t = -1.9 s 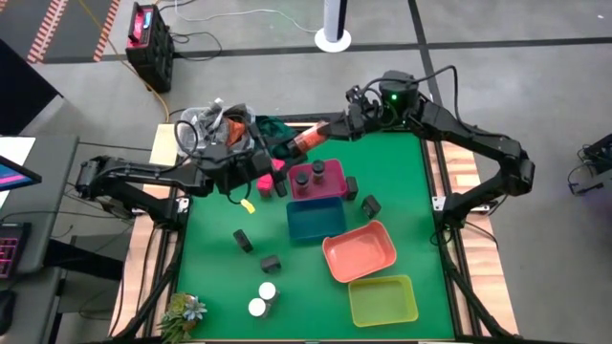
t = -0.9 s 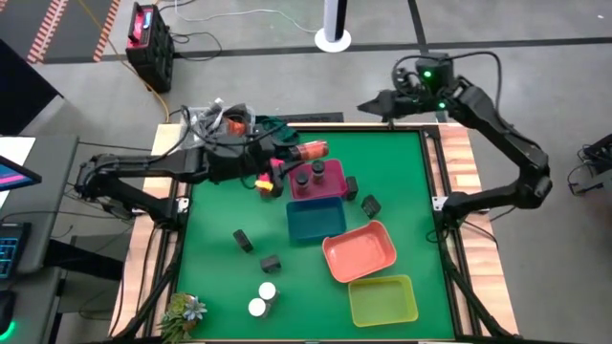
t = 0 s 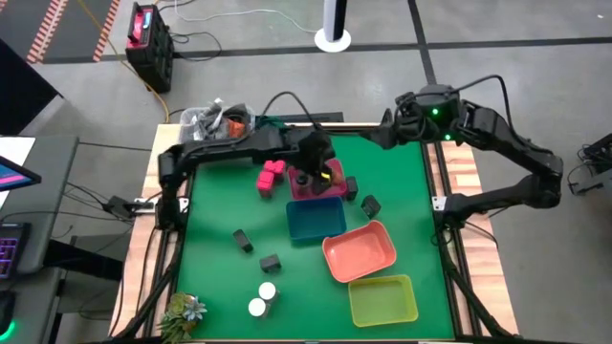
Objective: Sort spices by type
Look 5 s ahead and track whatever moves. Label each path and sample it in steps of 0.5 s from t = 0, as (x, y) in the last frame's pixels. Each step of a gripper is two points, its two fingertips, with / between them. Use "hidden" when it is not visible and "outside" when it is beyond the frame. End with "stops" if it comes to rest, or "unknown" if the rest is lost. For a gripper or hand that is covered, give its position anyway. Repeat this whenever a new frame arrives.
orange spice bottle with black cap: (330, 173) (327, 183) stops
robot's left gripper: (327, 167)/(331, 178) (325, 173)/(328, 184) (319, 176)/(322, 189) (319, 152)/(326, 168) (292, 156)/(300, 168) (244, 214)/(247, 232) (251, 254)/(244, 272) (244, 277)/(243, 295) (239, 307)/(241, 326) (248, 306)/(260, 320) (252, 302)/(266, 312)
robot's right gripper: (360, 134)/(374, 131) (354, 151)/(369, 147) (350, 151)/(364, 147) (371, 146)/(382, 142) (368, 167)/(384, 155) (353, 176)/(368, 158) (356, 186)/(369, 166) (355, 202)/(368, 184) (346, 209)/(365, 195) (349, 208)/(366, 189) (344, 212)/(357, 189)

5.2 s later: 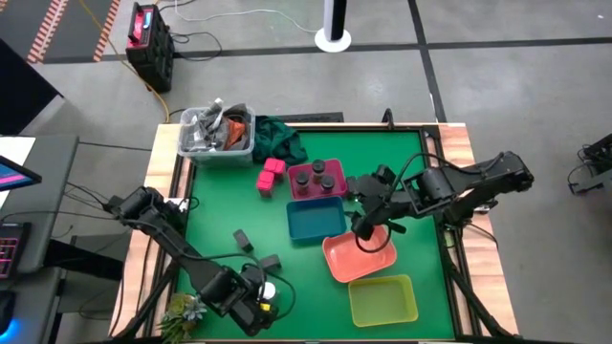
robot's left gripper: (250, 301)/(264, 311) (248, 305)/(260, 319) (246, 304)/(260, 319) (250, 297)/(269, 312) (250, 295)/(269, 309) (251, 301)/(269, 314) (250, 297)/(265, 308) (240, 289)/(251, 298) (245, 266)/(255, 275) (281, 199)/(286, 210) (300, 200)/(300, 212)

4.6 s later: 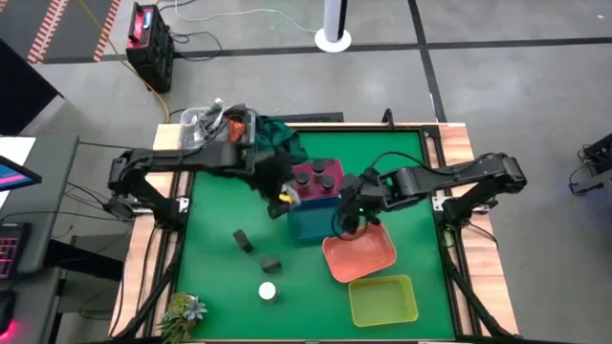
spice bottle with white cap: (290, 196) hidden hidden hidden (297, 215) (297, 215) (297, 215) (297, 215) hidden hidden hidden
spice bottle with white cap: (269, 292) (269, 292) hidden hidden hidden hidden hidden hidden hidden (310, 233) (311, 226)
robot's left gripper: (287, 190)/(291, 202) (300, 201)/(300, 213) (298, 206)/(298, 221) (291, 203)/(292, 221) (277, 275)/(280, 297) (275, 280)/(272, 302) (276, 284)/(267, 303) (275, 290)/(268, 305) (286, 269)/(285, 283) (314, 217)/(317, 229) (320, 198)/(323, 209)
robot's right gripper: (337, 211)/(350, 190) (350, 201)/(367, 189) (351, 200)/(366, 186) (366, 187)/(382, 172) (368, 207)/(379, 189) (363, 218)/(373, 200) (359, 220)/(369, 202) (359, 219)/(369, 201) (361, 218)/(371, 201) (369, 214)/(380, 198) (364, 216)/(376, 200)

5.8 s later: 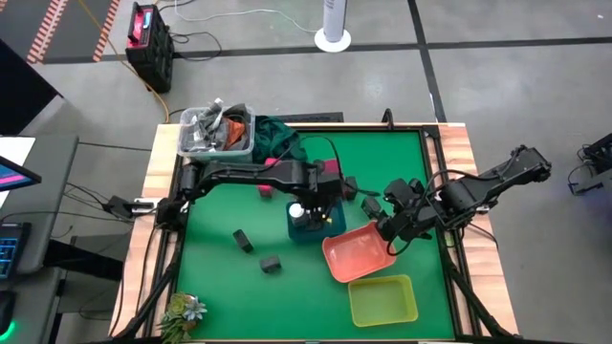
robot's left gripper: (318, 200)/(319, 216) (302, 167)/(307, 181) (262, 178)/(271, 188) (256, 172)/(270, 181) (253, 179)/(269, 189) (254, 165)/(270, 173) (243, 166)/(259, 176) (242, 167)/(257, 178) (236, 163)/(252, 175) stops
robot's right gripper: (371, 213)/(384, 199) (373, 214)/(386, 200) (369, 206)/(383, 192) (365, 202)/(379, 188) (374, 201)/(390, 188) (364, 199)/(378, 188) (362, 211)/(376, 198) (365, 214)/(375, 205) (375, 206)/(381, 200) (374, 218)/(381, 212) (373, 247)/(381, 241)

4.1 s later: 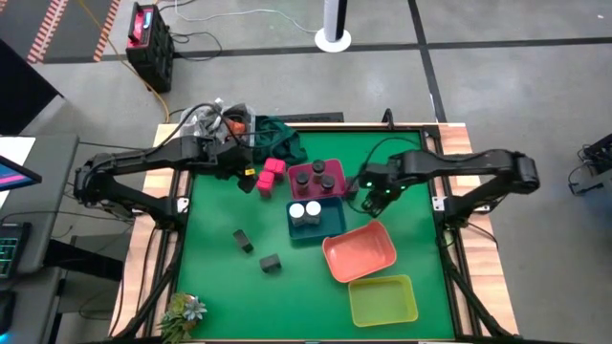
small black spice box: (373, 201) hidden hidden hidden hidden hidden hidden (372, 251) stops
robot's left gripper: (236, 162)/(252, 174) (235, 159)/(251, 170) (236, 158)/(252, 170) (237, 159)/(252, 170) (238, 161)/(253, 172) (246, 196)/(253, 213) (243, 226)/(237, 246) (245, 227)/(239, 247) (247, 226)/(243, 246) (243, 222)/(239, 243) (246, 221)/(242, 241)
robot's right gripper: (375, 203)/(383, 196) (375, 226)/(382, 220) (372, 249)/(380, 242) (368, 253)/(378, 246) (367, 242)/(380, 232) (366, 213)/(378, 203) (359, 207)/(371, 197) (360, 212)/(372, 201) (357, 197)/(369, 187) (349, 188)/(362, 180) (344, 189)/(357, 182)

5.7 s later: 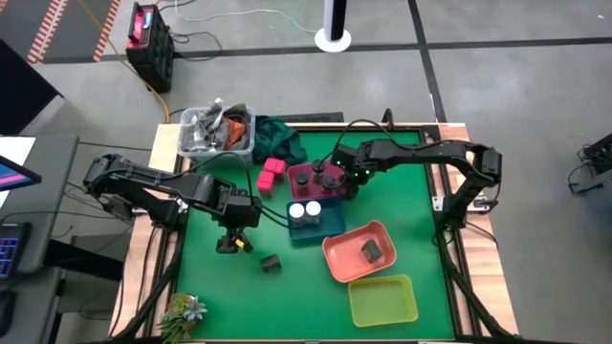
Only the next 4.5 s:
small black spice box: (351, 188) (352, 188) (361, 186) hidden hidden hidden hidden (352, 247) stops
robot's left gripper: (246, 220)/(243, 241) (246, 218)/(242, 239) (246, 216)/(243, 237) (247, 198)/(249, 218) (250, 186)/(255, 205) (251, 193)/(255, 212) (252, 212)/(248, 232) (245, 229)/(232, 246) (249, 234)/(237, 247) (246, 240)/(240, 246)
robot's right gripper: (345, 187)/(355, 181) (349, 187)/(357, 182) (356, 187)/(364, 182) (358, 227)/(365, 222) (357, 253)/(365, 247) (353, 255)/(363, 246) (352, 246)/(363, 236) (360, 229)/(372, 219) stops

